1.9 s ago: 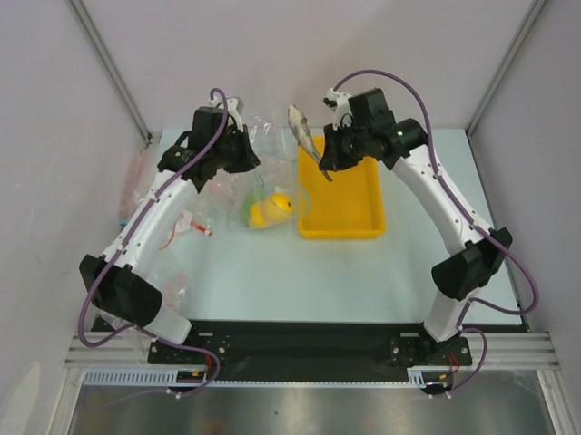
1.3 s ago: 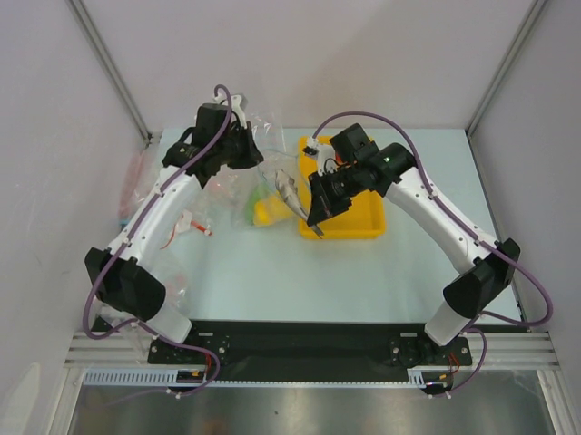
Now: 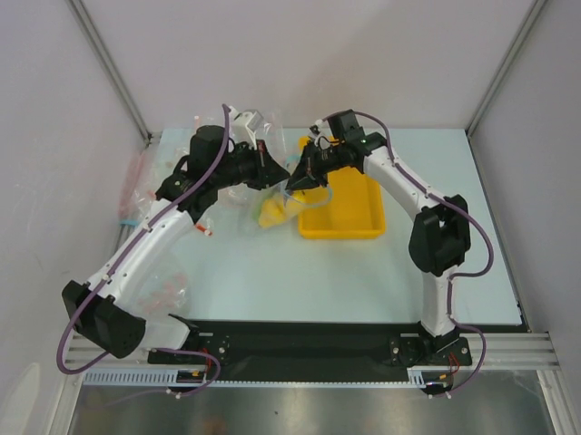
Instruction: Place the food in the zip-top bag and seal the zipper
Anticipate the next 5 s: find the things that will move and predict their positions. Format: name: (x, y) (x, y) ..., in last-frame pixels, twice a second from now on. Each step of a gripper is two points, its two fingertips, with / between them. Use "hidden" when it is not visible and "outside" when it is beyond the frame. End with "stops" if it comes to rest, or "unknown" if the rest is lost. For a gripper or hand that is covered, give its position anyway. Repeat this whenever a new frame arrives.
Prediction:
clear zip-top bag with blue zipper: (283, 198) (299, 205) (256, 193) (280, 200) (268, 203) (264, 207) (265, 209) (265, 209) (267, 209) (269, 209) (273, 205)
grey toy fish: (275, 193) (284, 207) (243, 195) (267, 209) (260, 207) (257, 208) (257, 209) stops
red-orange toy mango: hidden (345, 154) (345, 154) (345, 154) (345, 154) (348, 153) (350, 151) (334, 137) (302, 163) (283, 201) (283, 212)
yellow toy lemon: (291, 203) (303, 200) (264, 200) (286, 206) (277, 212) (273, 217) (274, 218) (274, 218) (275, 219) stops
yellow toy pear: (271, 213) (292, 229) (239, 214) (275, 231) (259, 233) (253, 236) (254, 237) (254, 237) (255, 238) (261, 237) (261, 235)
green toy vegetable: (262, 207) (283, 226) (234, 208) (266, 226) (253, 223) (245, 224) (245, 226) (244, 226) (244, 227) (251, 224) (251, 223)
robot's left gripper: (289, 174)/(289, 174) (276, 161)/(276, 161) (258, 161)/(258, 161) (252, 164)/(252, 164) (252, 171)/(252, 171) (250, 175)/(250, 175) (251, 175)/(251, 175) (255, 174)/(255, 174) (258, 174)/(258, 174) (263, 175)/(263, 175) (262, 169)/(262, 169)
robot's right gripper: (286, 189)/(286, 189) (289, 174)/(300, 182) (311, 139)/(324, 147) (339, 137)/(361, 145) (339, 144)/(356, 166) (346, 141)/(352, 166) (352, 147)/(355, 159) (338, 134)/(347, 143) (298, 170)/(310, 167) (272, 204)/(294, 192) (291, 204)/(316, 195)

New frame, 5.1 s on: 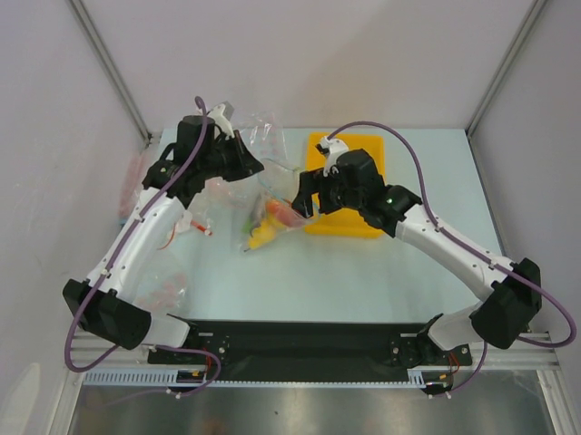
clear zip-top bag with blue zipper: (273, 205) (273, 201) (281, 219) (293, 249) (292, 248) (289, 243) (284, 245) (284, 245) (284, 245) (270, 235) (263, 240)
grey toy fish: (261, 210) (265, 205) (275, 231) (290, 265) (291, 265) (290, 263) (290, 263) (290, 263) (290, 262) (284, 234) (277, 237)
red-orange toy mango: (283, 213) (287, 212) (282, 229) (291, 245) (290, 248) (287, 250) (283, 253) (284, 252) (281, 254) (265, 248) (257, 248)
yellow toy lemon: (279, 218) (280, 215) (288, 223) (294, 241) (293, 242) (288, 239) (284, 241) (284, 240) (282, 242) (284, 233) (283, 232)
yellow toy pear: (261, 235) (263, 230) (277, 250) (299, 268) (300, 269) (299, 269) (297, 269) (297, 269) (296, 269) (278, 260) (274, 256)
green toy vegetable: (251, 223) (253, 218) (261, 236) hidden hidden hidden hidden hidden hidden hidden hidden
robot's left gripper: (263, 167)/(263, 167) (262, 166)/(262, 166) (274, 192)/(274, 192) (284, 225)/(284, 225) (280, 227)/(280, 227) (272, 230)/(272, 230) (268, 236)/(268, 236) (268, 234)/(268, 234) (264, 233)/(264, 233) (255, 215)/(258, 216) (237, 195)/(260, 202)
robot's right gripper: (293, 205)/(318, 196) (306, 217)/(312, 216) (293, 204)/(293, 204) (281, 226)/(288, 226) (298, 207)/(320, 210) (308, 223)/(330, 223) (295, 192)/(306, 182) (275, 197)/(274, 185) (268, 202)/(268, 202) (279, 198)/(279, 198) (267, 208)/(267, 208)

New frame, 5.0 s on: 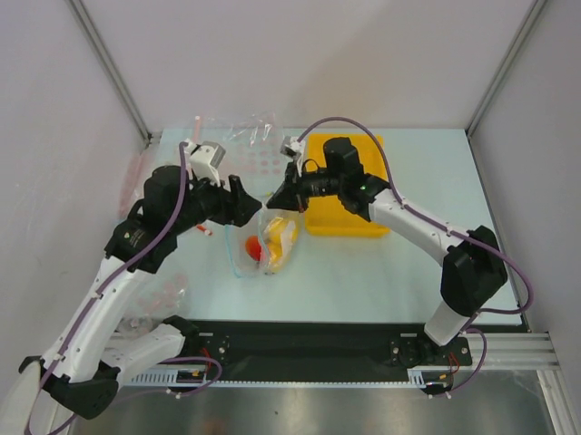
clear zip-top bag with blue zipper: (263, 240) (261, 254) (276, 263) (274, 255) (272, 249) (274, 252) (277, 250) (280, 250) (274, 252) (281, 252) (288, 242)
grey toy fish: (277, 237) (274, 243) (290, 256) (290, 251) (287, 245) (291, 252) (293, 247) (297, 247) (288, 253) (298, 256) (303, 249)
red-orange toy mango: (257, 248) (251, 257) (271, 281) (268, 271) (264, 260) (266, 267) (273, 263) (277, 264) (264, 267) (273, 266) (278, 257)
yellow toy lemon: (283, 232) (288, 244) (294, 255) (294, 248) (292, 242) (296, 249) (298, 241) (301, 242) (293, 248) (306, 252) (312, 245)
yellow toy pear: (274, 256) (274, 264) (296, 282) (293, 274) (289, 265) (291, 275) (297, 264) (300, 266) (283, 270) (296, 271) (300, 265)
green toy vegetable: hidden hidden (310, 256) (311, 249) (310, 243) (315, 255) (314, 244) (318, 243) (307, 249) (323, 252) (329, 247)
robot's left gripper: (238, 197)/(260, 203) (246, 183)/(262, 196) (269, 197)/(277, 210) (270, 203)/(275, 210) (274, 200)/(278, 205) (277, 195)/(285, 204) (279, 198)/(284, 203) (285, 202)/(285, 202) (287, 203)/(287, 203) (293, 208)/(293, 208) (297, 201)/(297, 201)
robot's right gripper: (267, 205)/(267, 205) (275, 224)/(275, 224) (278, 219)/(278, 219) (279, 213)/(279, 213) (280, 210)/(280, 210) (284, 212)/(284, 212) (284, 212)/(284, 212) (287, 209)/(287, 209) (290, 214)/(298, 196) (293, 218)/(293, 209) (301, 199)/(301, 199)

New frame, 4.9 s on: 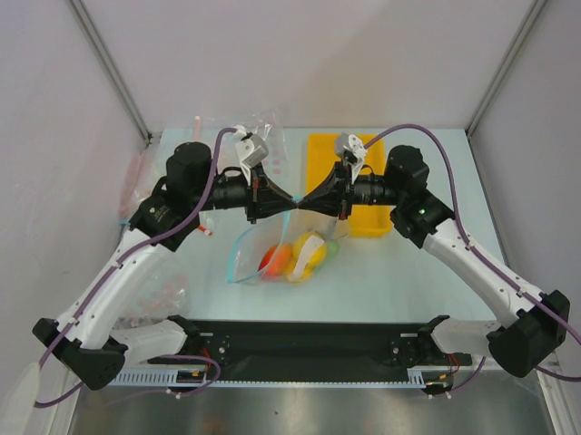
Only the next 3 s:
clear zip-top bag with blue zipper: (284, 246) (309, 217) (325, 202) (343, 205) (349, 213) (365, 286) (369, 308)
grey toy fish: (301, 252) (316, 231) (328, 227) (337, 231) (342, 234) (357, 257) (362, 269)
red-orange toy mango: (276, 260) (289, 234) (301, 220) (316, 218) (324, 224) (351, 283) (356, 323)
yellow toy lemon: (310, 248) (326, 223) (337, 216) (350, 220) (355, 227) (372, 274) (378, 297)
yellow toy pear: (299, 268) (309, 246) (315, 240) (326, 241) (332, 246) (339, 276) (344, 292)
green toy vegetable: (327, 250) (341, 229) (345, 232) (355, 238) (358, 245) (372, 287) (379, 316)
robot's left gripper: (296, 203)/(296, 203) (297, 199)/(297, 199) (296, 198)/(296, 198) (297, 199)/(297, 199) (297, 196)/(299, 198) (274, 177)/(298, 190) (254, 197)/(280, 193)
robot's right gripper: (299, 202)/(299, 202) (329, 167)/(329, 167) (360, 150)/(360, 150) (390, 157)/(390, 157) (395, 161)/(397, 161) (408, 164)/(440, 178) (399, 165)/(429, 183)

